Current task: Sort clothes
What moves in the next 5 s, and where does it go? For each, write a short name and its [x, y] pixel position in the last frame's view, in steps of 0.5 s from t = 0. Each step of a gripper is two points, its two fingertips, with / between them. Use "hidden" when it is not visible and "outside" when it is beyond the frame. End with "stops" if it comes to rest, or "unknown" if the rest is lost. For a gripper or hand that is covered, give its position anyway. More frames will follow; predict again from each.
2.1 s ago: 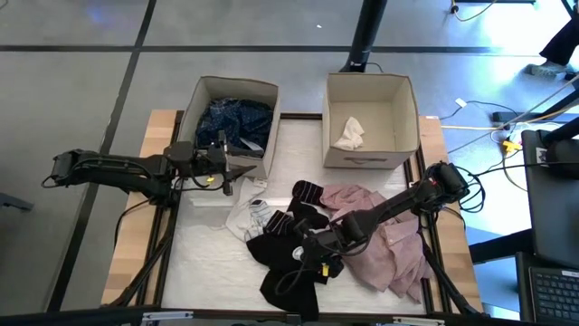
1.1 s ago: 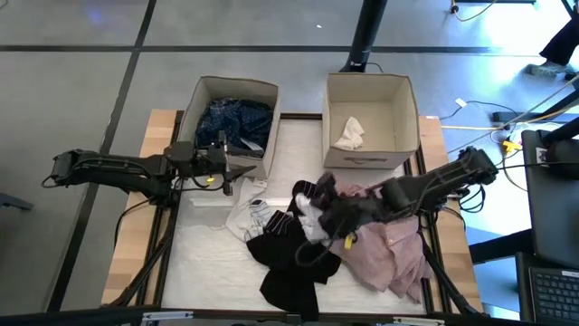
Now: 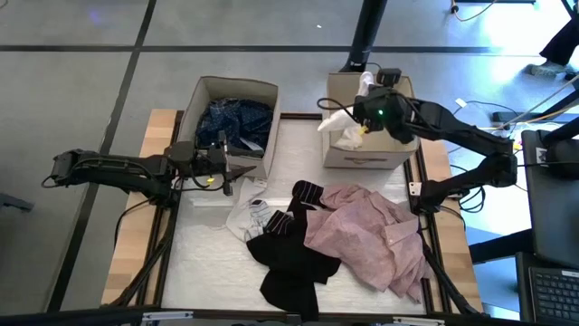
small white sock: [348, 109] [348, 126] [348, 138] hidden [346, 143] stops
white striped sock: [261, 213] [261, 213] [261, 213] [261, 213] [261, 213] [261, 212] [260, 209] [258, 205] [262, 199] [284, 181] [319, 154]
robot's right gripper: [369, 87]/[369, 87] [367, 97]/[368, 90] [336, 145]/[336, 127] [312, 184]/[310, 166] [280, 209]/[278, 192] [255, 220]/[253, 203] [267, 227]/[263, 212] [271, 221]/[268, 211] [269, 209]/[268, 207] [285, 187]/[285, 186] [320, 147]/[320, 146]

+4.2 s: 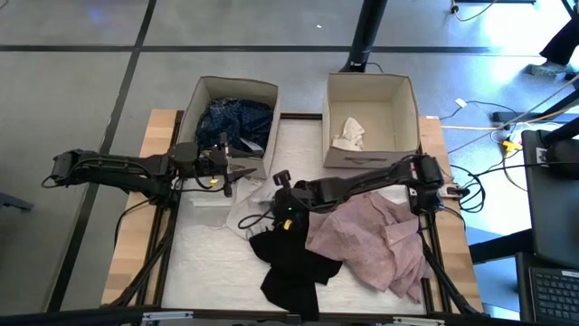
white striped sock: [266, 195] [300, 168] [334, 142] [361, 123] [357, 132] hidden [361, 139] stops
robot's right gripper: [274, 199]/[273, 198] [300, 170]/[300, 168] [342, 129]/[342, 128] [367, 111]/[368, 109] [361, 123]/[364, 113] [326, 149]/[327, 132] [284, 190]/[279, 176] [259, 225]/[253, 212] [260, 232]/[255, 219] [259, 227]/[257, 224] [261, 234]/[258, 223]

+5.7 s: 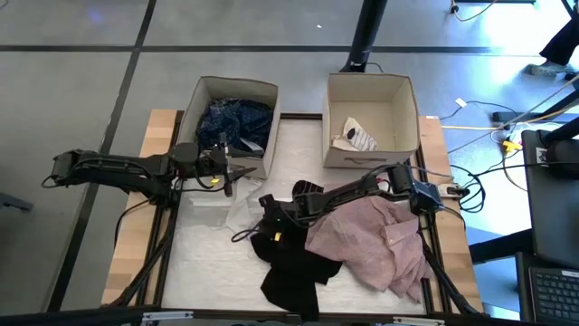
white striped sock: [260, 225] [291, 189] [322, 154] [354, 119] [365, 122] hidden [366, 137] stops
robot's left gripper: [254, 156]/[256, 168] [254, 156]/[256, 168] [254, 156]/[256, 168] [254, 156]/[256, 168] [254, 156]/[256, 168] [254, 156]/[255, 169] [254, 156]/[256, 168] [250, 152]/[252, 165] [237, 148]/[239, 160] stops
robot's right gripper: [260, 226]/[260, 225] [270, 206]/[270, 206] [309, 162]/[308, 162] [363, 119]/[363, 119] [373, 103]/[374, 101] [350, 125]/[354, 113] [302, 161]/[301, 148] [269, 197]/[266, 185] [247, 215]/[246, 204] [237, 212]/[237, 201] [241, 211]/[240, 202]

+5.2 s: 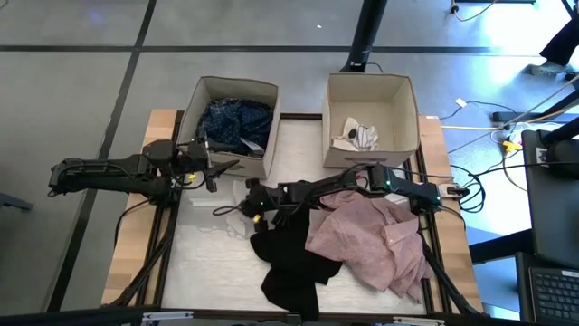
long white sock: [242, 207] [248, 201] [267, 182] [308, 149] [355, 119] [379, 110] [363, 136] hidden [363, 138] stops
robot's right gripper: [241, 209]/[240, 207] [241, 206]/[240, 206] [254, 184]/[254, 183] [300, 145]/[300, 144] [368, 105]/[369, 104] [388, 96]/[389, 95] [373, 110]/[378, 99] [331, 157]/[331, 140] [302, 217]/[293, 205] [295, 227]/[286, 217] [291, 220]/[290, 219]

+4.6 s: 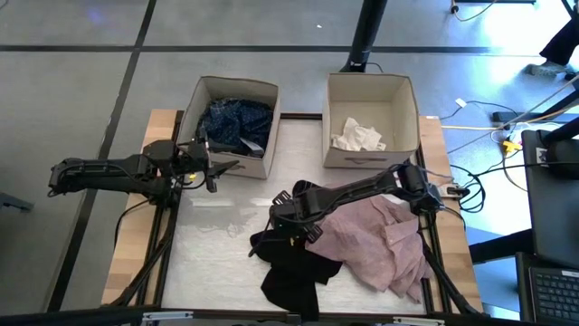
black striped sock: hidden hidden [284, 194] [289, 163] [330, 126] [364, 116] [367, 123] hidden [368, 124] stops
robot's right gripper: [295, 227]/[286, 217] [290, 216]/[290, 216] [291, 196]/[291, 196] [296, 152]/[296, 151] [357, 108]/[357, 106] [375, 112]/[376, 110] [370, 125]/[373, 112] [321, 157]/[321, 138] [307, 186]/[302, 169] [303, 200]/[296, 186] [301, 196]/[299, 191]

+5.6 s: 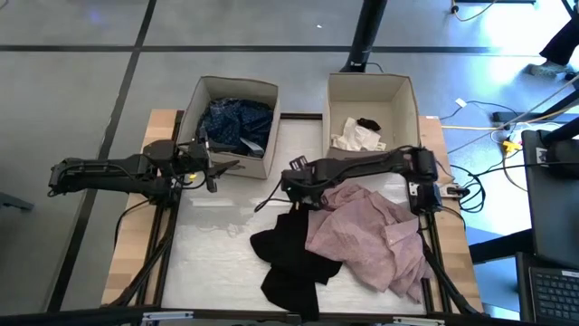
black striped sock: hidden [319, 139] [342, 117] [361, 104] [349, 134] hidden [338, 133] [338, 133] [338, 133] hidden hidden
black garment: [293, 260] [293, 260] [293, 260] [293, 260] [293, 260] [293, 260] [293, 260] [292, 258] [290, 248] [295, 211] [305, 159]
robot's right gripper: [303, 185]/[303, 185] [313, 152]/[313, 151] [344, 115]/[344, 114] [361, 105]/[362, 104] [353, 123]/[356, 109] [314, 180]/[310, 161] [296, 239]/[286, 223] [296, 253]/[286, 239] [290, 234]/[289, 232] [286, 206]/[285, 205] [308, 147]/[308, 146]

